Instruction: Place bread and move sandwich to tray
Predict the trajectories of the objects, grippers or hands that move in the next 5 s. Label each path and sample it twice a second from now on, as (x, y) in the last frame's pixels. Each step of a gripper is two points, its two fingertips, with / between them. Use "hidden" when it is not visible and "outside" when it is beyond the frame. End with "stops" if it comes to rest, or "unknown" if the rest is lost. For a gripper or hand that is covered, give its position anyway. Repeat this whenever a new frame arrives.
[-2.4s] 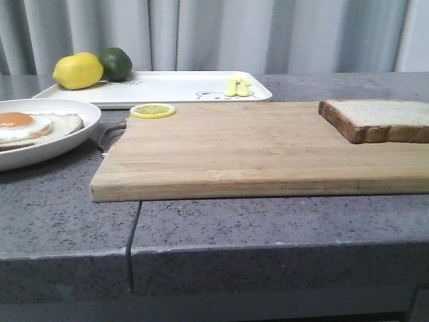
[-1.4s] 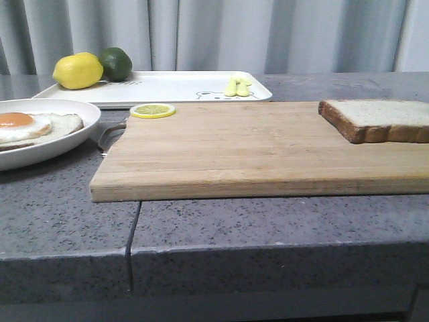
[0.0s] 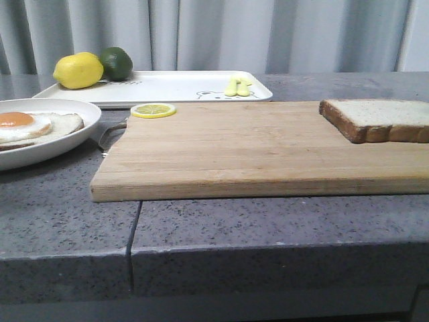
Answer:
bread slice: (379, 121) (379, 121) (379, 121) (379, 121) (380, 120) (380, 114) (379, 111) (374, 113) (383, 95) (239, 3) (105, 31)

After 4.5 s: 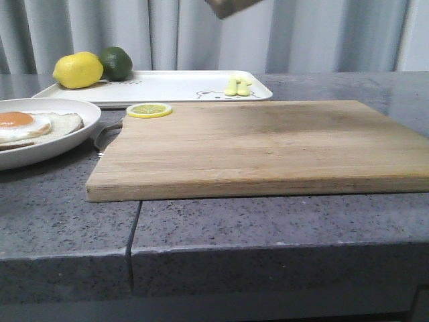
bread slice: (240, 3) (106, 31) (49, 63) (32, 93) (32, 104) stops
robot's right gripper: outside outside (84, 43)/(84, 43) (81, 73)/(81, 73) (78, 63)/(90, 78) outside outside outside outside outside outside

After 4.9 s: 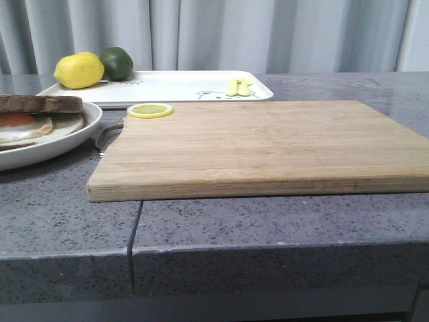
bread slice: (35, 104) (35, 104) (35, 104) (35, 104) (37, 103) (42, 91) (50, 26) (77, 7) (121, 13) (163, 34) (171, 46)
round white plate: (38, 134) (38, 134) (38, 134) (38, 134) (40, 133) (46, 123) (57, 54) (74, 29) (114, 35) (158, 56) (166, 67)
fried egg: (19, 126) (19, 126) (19, 126) (20, 126) (22, 125) (28, 113) (39, 43) (68, 18) (116, 25) (158, 48) (166, 60)
bread slice: (35, 133) (35, 133) (35, 133) (36, 133) (38, 131) (44, 121) hidden hidden hidden (168, 58) (169, 66)
robot's left gripper: outside outside outside outside outside outside outside outside (66, 33)/(67, 32) (115, 56)/(116, 55) (127, 68)/(128, 68)

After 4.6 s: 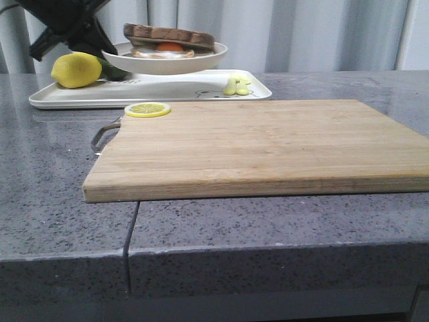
bread slice: (170, 38) (171, 48) (172, 59) (174, 66) stops
round white plate: (165, 59) (166, 69) (168, 78) (170, 84) stops
fried egg: (165, 52) (166, 62) (168, 73) (170, 80) stops
bread slice: (168, 58) (169, 68) (170, 78) (172, 85) stops
robot's left gripper: (122, 59)/(122, 58) (127, 72)/(128, 72) (127, 88)/(127, 88) (126, 88)/(129, 85) (118, 92)/(131, 81) (102, 46)/(118, 37) outside outside outside outside outside

